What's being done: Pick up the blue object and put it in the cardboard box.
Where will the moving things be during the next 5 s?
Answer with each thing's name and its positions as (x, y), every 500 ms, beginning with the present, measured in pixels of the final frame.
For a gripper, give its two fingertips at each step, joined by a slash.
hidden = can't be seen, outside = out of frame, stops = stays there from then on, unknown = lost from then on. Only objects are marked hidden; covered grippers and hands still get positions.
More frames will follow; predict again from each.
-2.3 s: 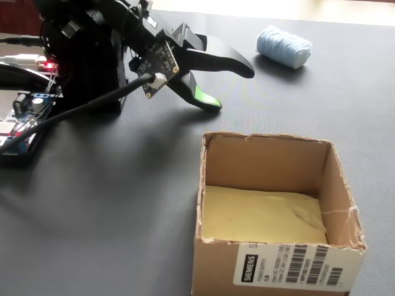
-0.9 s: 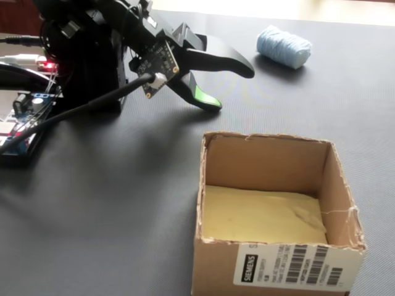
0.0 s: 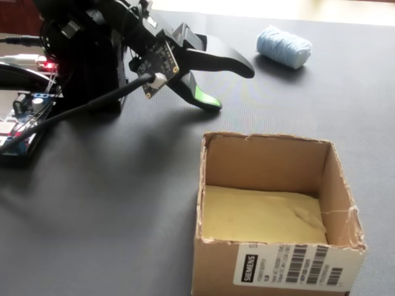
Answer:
black robot gripper: (220, 109)/(252, 75) (220, 109)/(252, 75) (220, 109)/(252, 75) (220, 109)/(252, 75) (220, 109)/(252, 75) (220, 109)/(252, 75) (220, 109)/(252, 75) (214, 88)/(241, 50) (213, 74)/(235, 35) (233, 61)/(259, 25) (252, 52)/(282, 20)

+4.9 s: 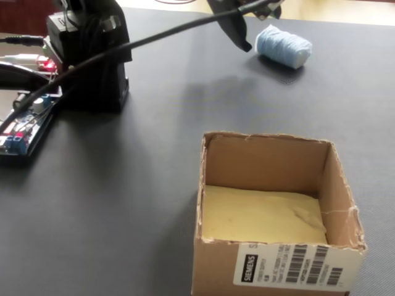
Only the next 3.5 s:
light blue yarn spool: (284, 47) (289, 46) (292, 45) (303, 35) (302, 32) (286, 54) (266, 89) (259, 153)
black robot gripper: (249, 50)/(278, 17) (265, 62)/(298, 35) (275, 59)/(298, 36) (284, 47)/(310, 23) (286, 45)/(312, 15) (264, 67)/(299, 43) (241, 91)/(272, 84) (246, 147)/(267, 155)

